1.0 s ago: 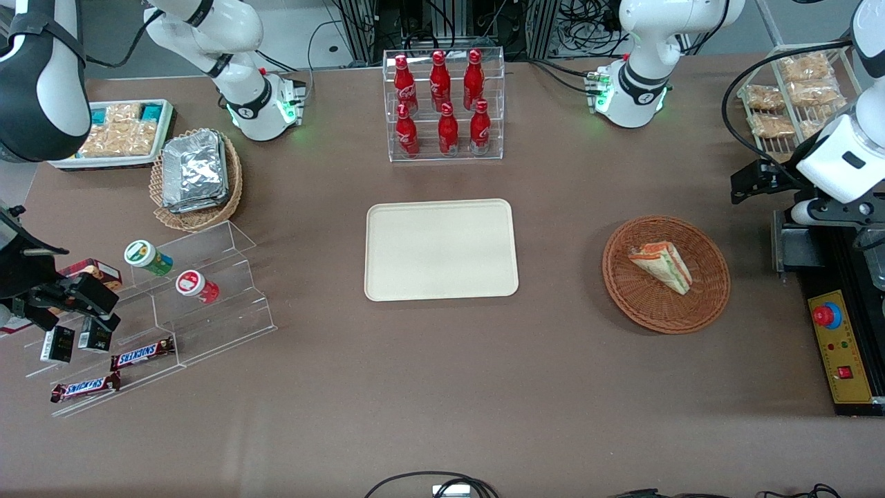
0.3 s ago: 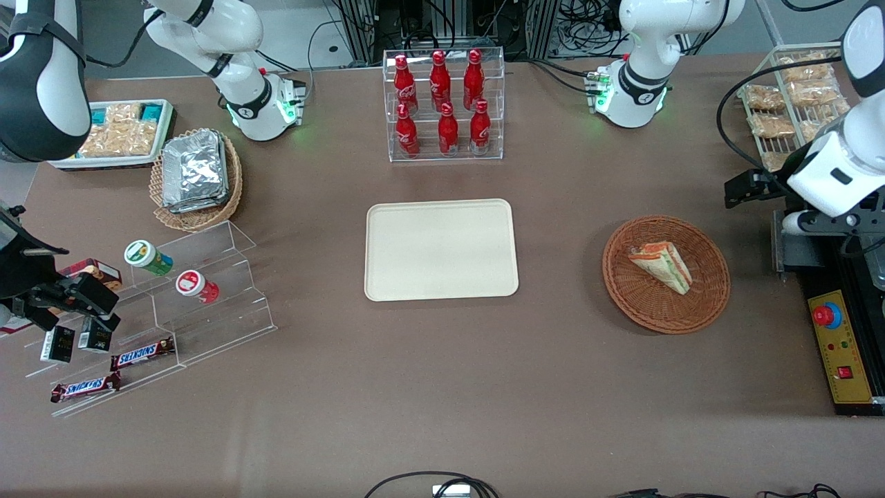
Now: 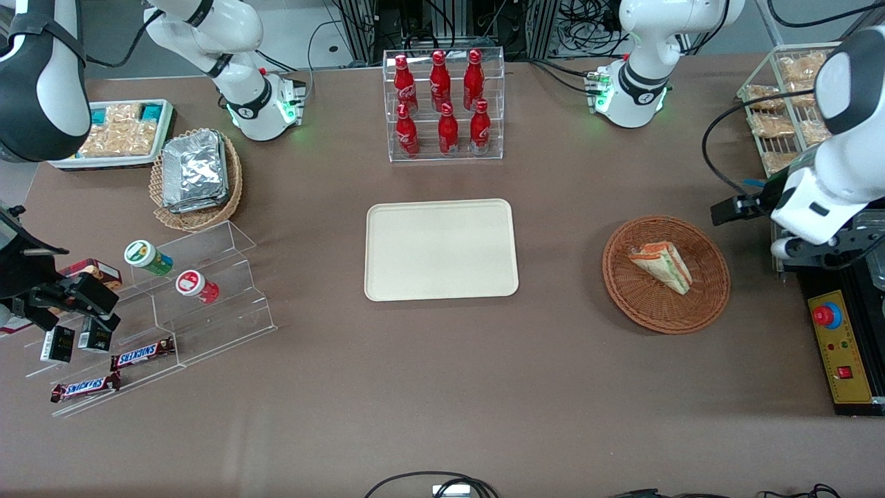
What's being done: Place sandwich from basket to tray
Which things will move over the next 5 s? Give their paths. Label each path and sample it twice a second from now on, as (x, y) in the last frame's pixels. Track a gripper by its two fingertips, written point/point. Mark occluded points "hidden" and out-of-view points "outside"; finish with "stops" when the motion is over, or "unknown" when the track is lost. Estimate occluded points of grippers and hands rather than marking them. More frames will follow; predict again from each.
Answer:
wrapped triangular sandwich: (664, 264) (664, 264) (664, 264) (664, 264) (664, 264) (665, 263) (666, 262) (628, 260) (560, 241) (516, 227) (493, 228)
gripper: (717, 220)/(768, 212) (690, 248)/(731, 232) (673, 253)/(706, 230) (664, 258)/(691, 233) (654, 264)/(678, 238) (656, 262)/(670, 247) (667, 253)/(674, 248) (613, 240)/(620, 237) (549, 219)/(556, 217) (509, 203)/(516, 203) (486, 203)/(492, 203)

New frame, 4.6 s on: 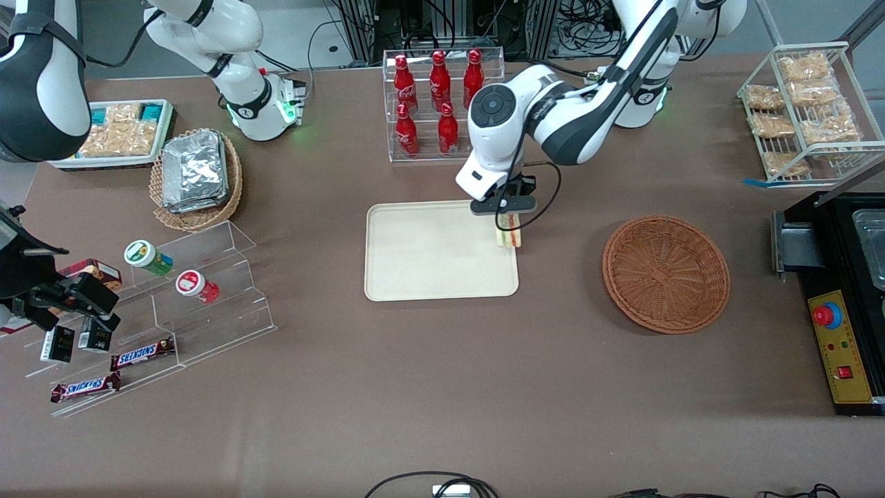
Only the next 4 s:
wrapped triangular sandwich: (507, 224) (489, 230) (476, 234) stops
gripper: (503, 203)/(509, 202) (483, 208)/(490, 208) (473, 222)/(479, 222) (465, 223)/(486, 224) (464, 248)/(500, 241) (536, 297)/(573, 278) (585, 305)/(621, 279) (622, 301)/(658, 272) (703, 263)/(749, 238)

